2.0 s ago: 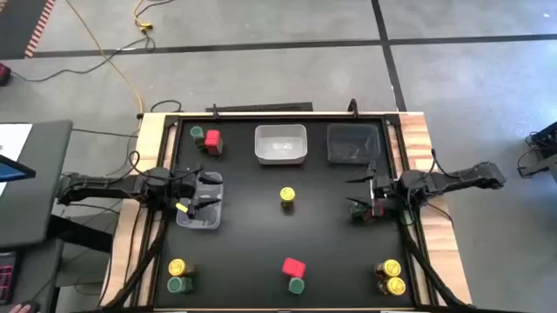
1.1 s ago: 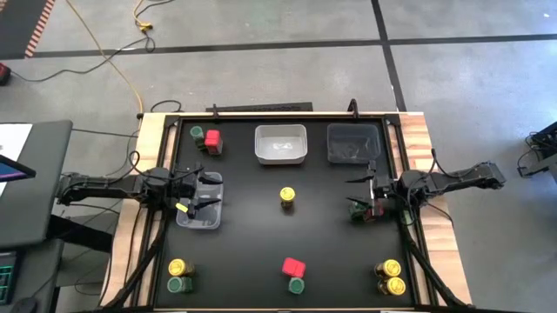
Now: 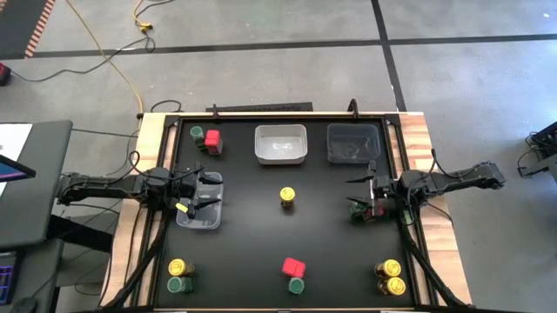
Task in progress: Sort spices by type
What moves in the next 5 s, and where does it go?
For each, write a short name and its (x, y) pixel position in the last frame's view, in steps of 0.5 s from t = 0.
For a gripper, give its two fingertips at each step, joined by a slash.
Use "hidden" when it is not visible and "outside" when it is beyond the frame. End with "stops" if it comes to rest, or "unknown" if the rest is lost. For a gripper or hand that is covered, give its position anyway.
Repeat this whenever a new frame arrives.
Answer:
robot's right gripper: (346, 198)/(345, 182) (346, 198)/(345, 182) (346, 198)/(345, 182) (346, 198)/(345, 182) (346, 198)/(345, 182) (347, 196)/(346, 180) (347, 194)/(346, 178) (353, 175)/(355, 159) (353, 166)/(361, 154) (342, 179)/(352, 168) (344, 197)/(359, 185)

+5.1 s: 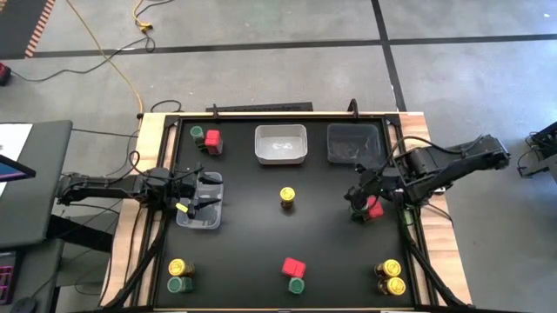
yellow-lidded spice jar: (387, 269) (387, 269) (387, 269) (387, 269) (387, 269) (386, 269) (382, 267) (348, 253) (323, 202) (342, 145) (361, 137)
robot's right gripper: (345, 200)/(360, 188) (375, 231)/(395, 222) (390, 258)/(410, 245) (385, 268)/(403, 255) (381, 271)/(399, 258) (386, 272)/(398, 263) (380, 271)/(392, 264) (344, 251)/(356, 246) (323, 196)/(335, 190) (341, 139)/(353, 135) (357, 135)/(369, 133)

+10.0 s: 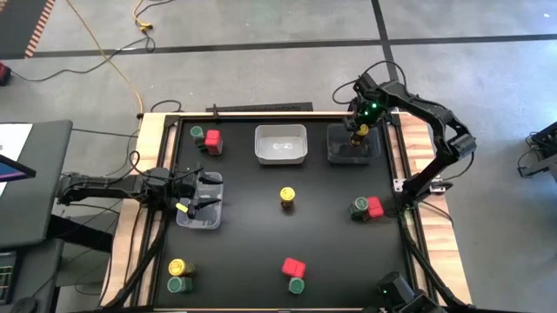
robot's right gripper: (352, 131)/(365, 129) (352, 131)/(365, 129) (352, 131)/(365, 129) (352, 132)/(365, 130) (351, 131)/(367, 128) (351, 131)/(369, 128) (354, 122)/(372, 118) (358, 131)/(374, 127) (351, 160)/(366, 157) (322, 172)/(331, 166) (306, 185)/(314, 169)

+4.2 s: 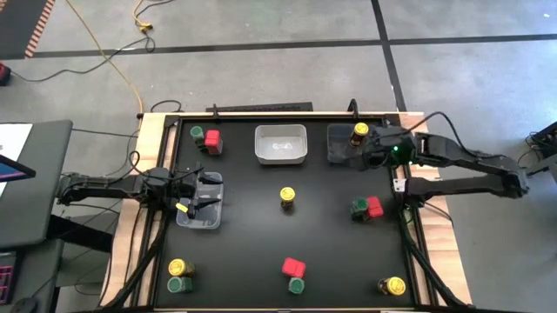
robot's right gripper: (339, 162)/(351, 159) (313, 181)/(322, 173) (308, 184)/(315, 167) (349, 205)/(348, 184) (354, 208)/(354, 187) (353, 210)/(352, 186) (363, 208)/(362, 185) (371, 203)/(368, 180) (364, 206)/(359, 183) (360, 208)/(355, 186) (359, 208)/(354, 186)

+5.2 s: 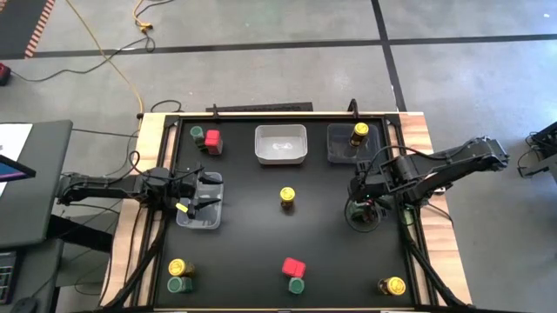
robot's left gripper: (223, 186)/(221, 202) (223, 186)/(221, 202) (223, 186)/(221, 202) (223, 187)/(221, 200) (223, 186)/(222, 199) (214, 162)/(218, 175) (215, 146)/(223, 156) (222, 137)/(234, 144) (226, 138)/(240, 140) (222, 140)/(236, 141) (216, 133)/(230, 137)
robot's right gripper: (359, 208)/(354, 186) (353, 207)/(360, 188) (348, 203)/(364, 192) (348, 201)/(365, 193) (348, 201)/(365, 193) (348, 201)/(365, 193) (348, 201)/(365, 193) (345, 186)/(359, 171) (346, 168)/(356, 152) (339, 168)/(347, 154) (337, 161)/(346, 149)

